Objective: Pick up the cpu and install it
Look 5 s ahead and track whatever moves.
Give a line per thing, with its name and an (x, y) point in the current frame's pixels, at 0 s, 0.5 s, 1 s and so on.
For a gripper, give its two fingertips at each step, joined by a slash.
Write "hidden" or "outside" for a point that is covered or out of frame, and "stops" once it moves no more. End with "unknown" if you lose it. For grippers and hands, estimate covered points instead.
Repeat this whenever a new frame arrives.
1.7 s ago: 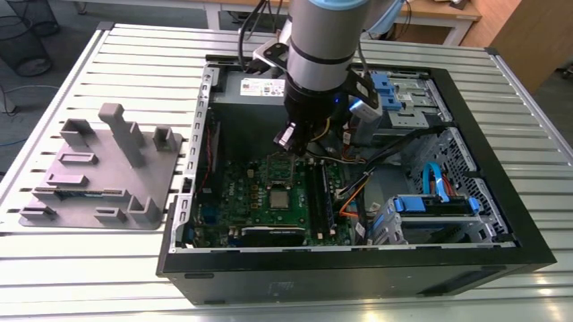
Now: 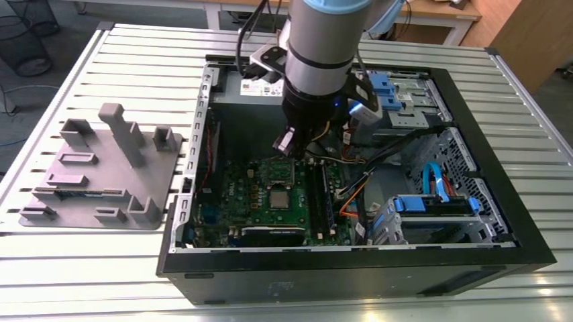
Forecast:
metal CPU socket load plate: (280, 172) (280, 172) (280, 173) (280, 174) (279, 174) (279, 175) (279, 177) (279, 186) (279, 199) stops
gripper: (300, 160)/(300, 160) (300, 161)/(299, 161) (299, 162)/(299, 162) (299, 163)/(299, 163) (299, 165)/(299, 165) (299, 167)/(299, 167) (299, 169)/(299, 170) (299, 172)/(299, 172) stops

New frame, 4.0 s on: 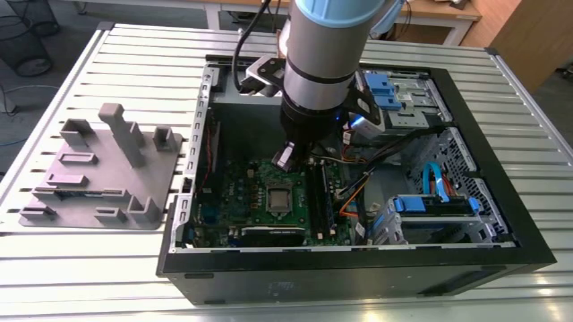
gripper: (299, 174)/(299, 174) (300, 174)/(299, 175) (300, 174)/(299, 175) (300, 174)/(299, 175) (299, 175)/(298, 175) (293, 176)/(293, 177) (289, 181)/(289, 181) stops

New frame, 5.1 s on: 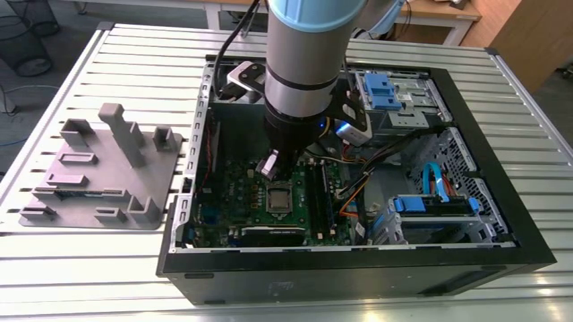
gripper: (287, 181)/(287, 181) (288, 180)/(287, 180) (288, 177)/(288, 177) (288, 175)/(288, 175) (288, 173)/(288, 174) (288, 171)/(288, 171) stops

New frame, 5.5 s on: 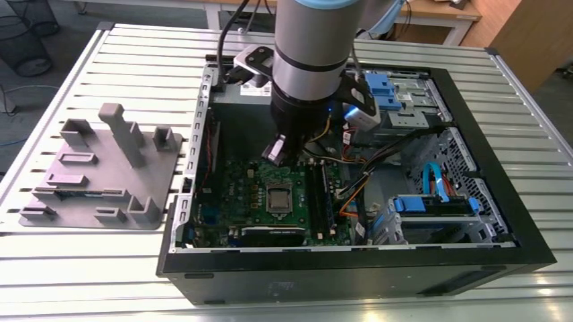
gripper: (293, 168)/(293, 168) (296, 166)/(295, 166) (297, 163)/(297, 163) (299, 161)/(298, 161) (300, 160)/(299, 160) (300, 159)/(300, 159) (301, 157)/(300, 157) stops

